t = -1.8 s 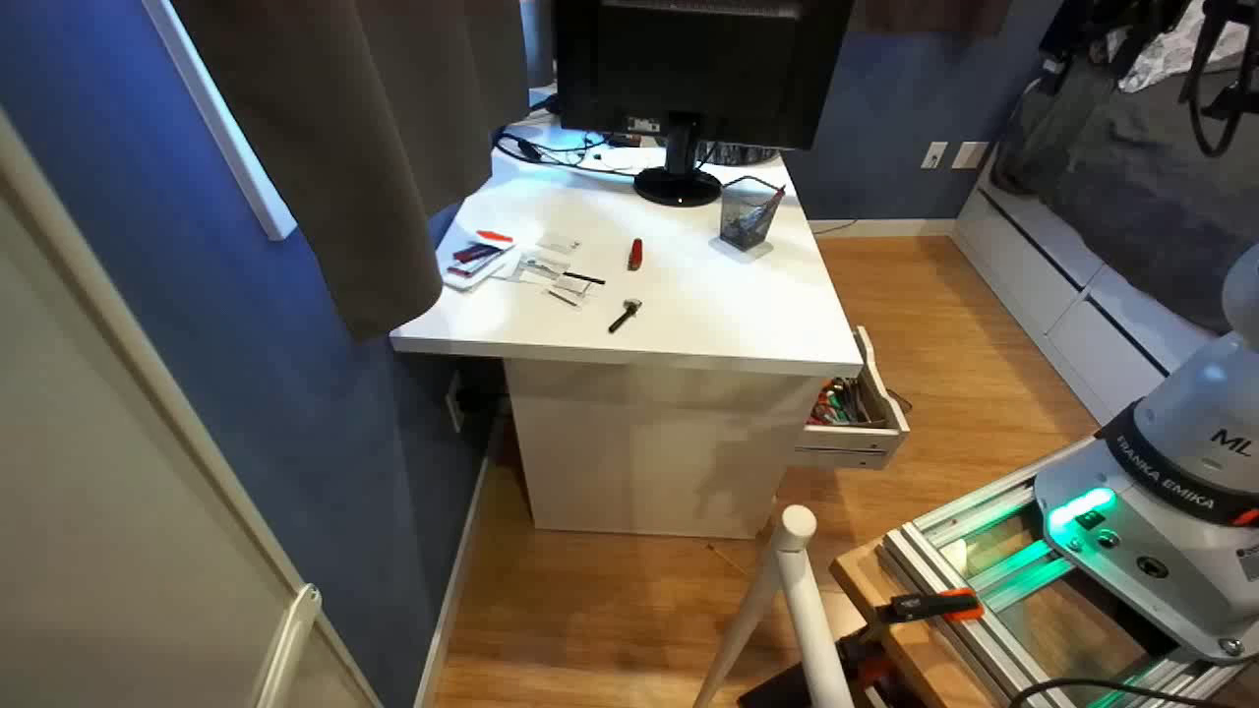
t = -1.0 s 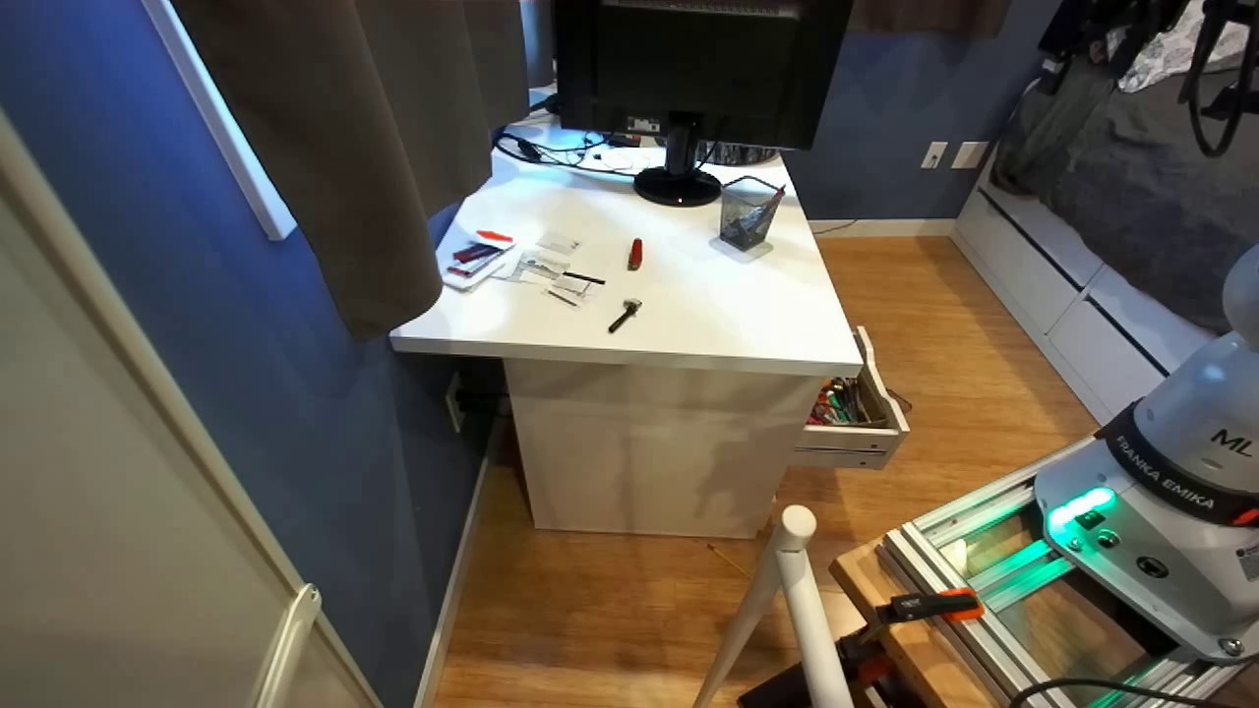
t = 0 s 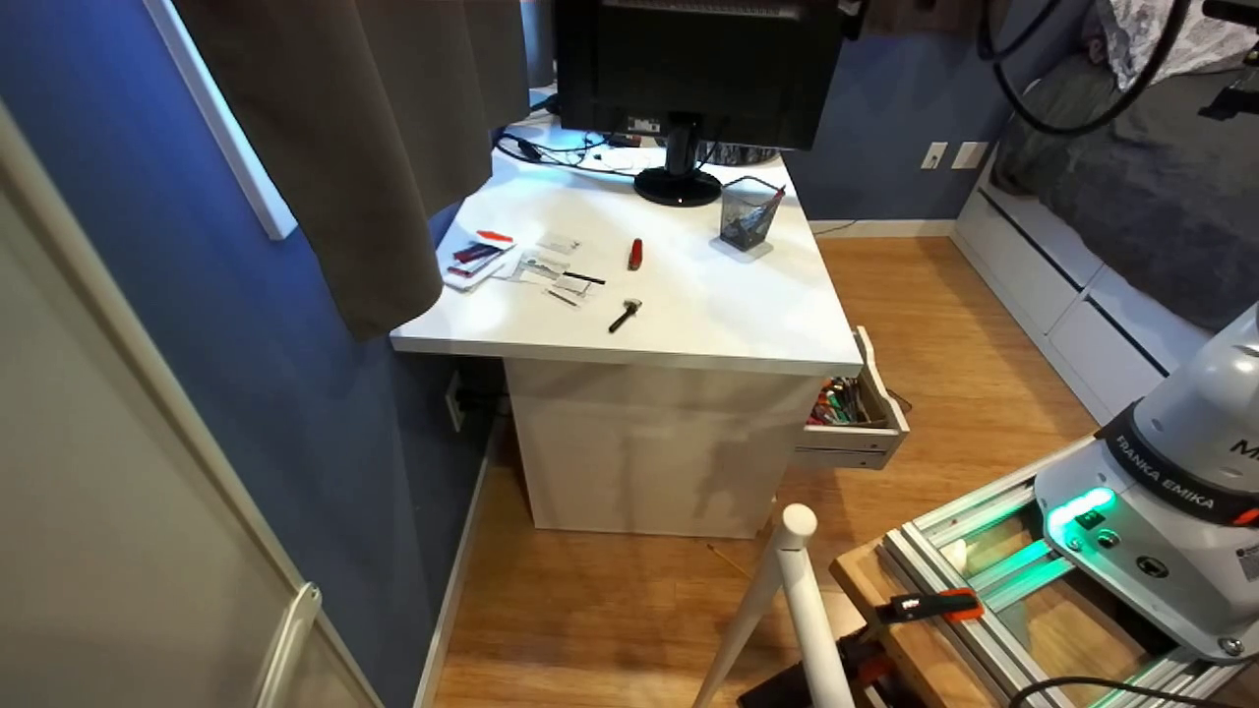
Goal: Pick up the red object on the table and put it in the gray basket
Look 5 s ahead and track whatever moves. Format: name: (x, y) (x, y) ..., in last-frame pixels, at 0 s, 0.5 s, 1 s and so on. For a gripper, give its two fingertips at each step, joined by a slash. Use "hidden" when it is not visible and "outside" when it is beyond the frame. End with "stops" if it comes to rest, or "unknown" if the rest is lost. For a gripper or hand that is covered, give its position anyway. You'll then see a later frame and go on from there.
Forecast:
gripper: (921, 4)/(853, 31) (848, 39)/(784, 54) (844, 43)/(779, 58) (770, 118)/(706, 124) (695, 182)/(637, 177) (676, 218)/(623, 211) (673, 224)/(622, 217) (675, 231)/(627, 225) (662, 246)/(619, 239) (644, 251)/(625, 247) (648, 254)/(621, 250)

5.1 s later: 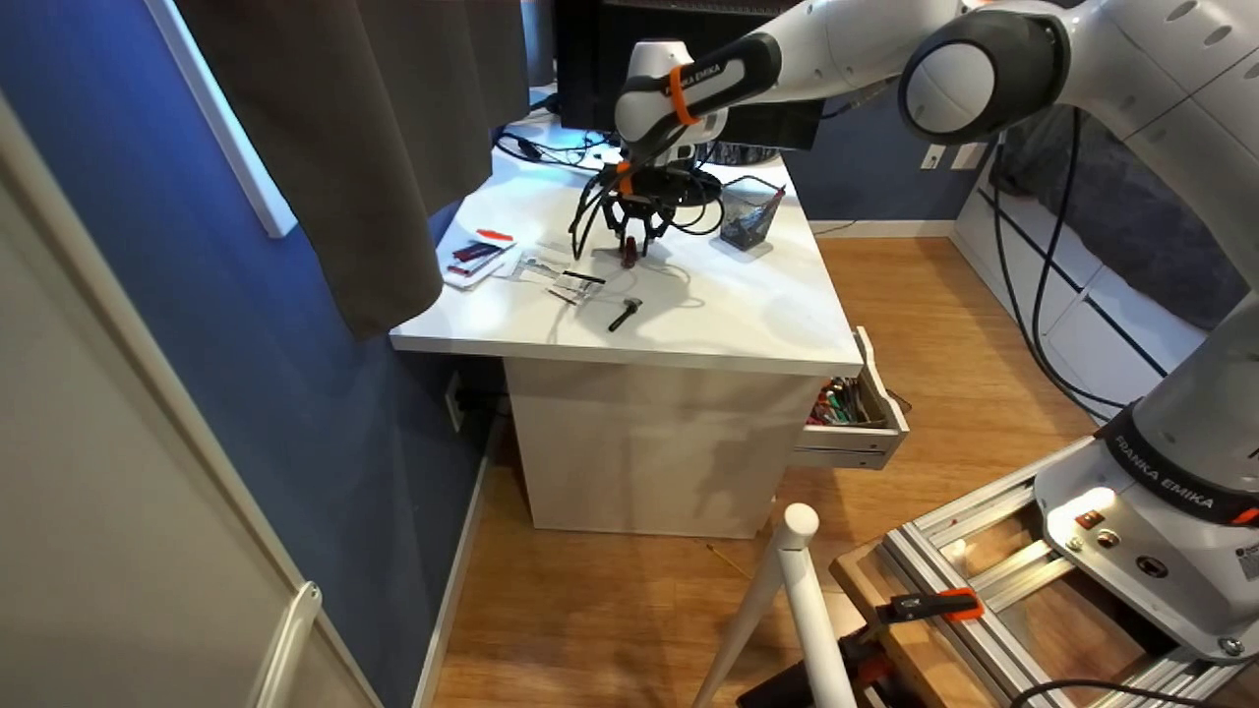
red pocket knife: (629, 252) (640, 240) (671, 199) (701, 181) (725, 182) (748, 183) (754, 186) (751, 196) (749, 205) stops
gripper: (646, 253)/(623, 250) (644, 243)/(632, 241) (688, 199)/(677, 196) (715, 179)/(704, 174) (744, 179)/(734, 174) (762, 185)/(754, 180) (768, 187)/(762, 182) (762, 196)/(756, 191) (761, 207)/(750, 197) (763, 202)/(743, 182) (761, 188)/(740, 170)

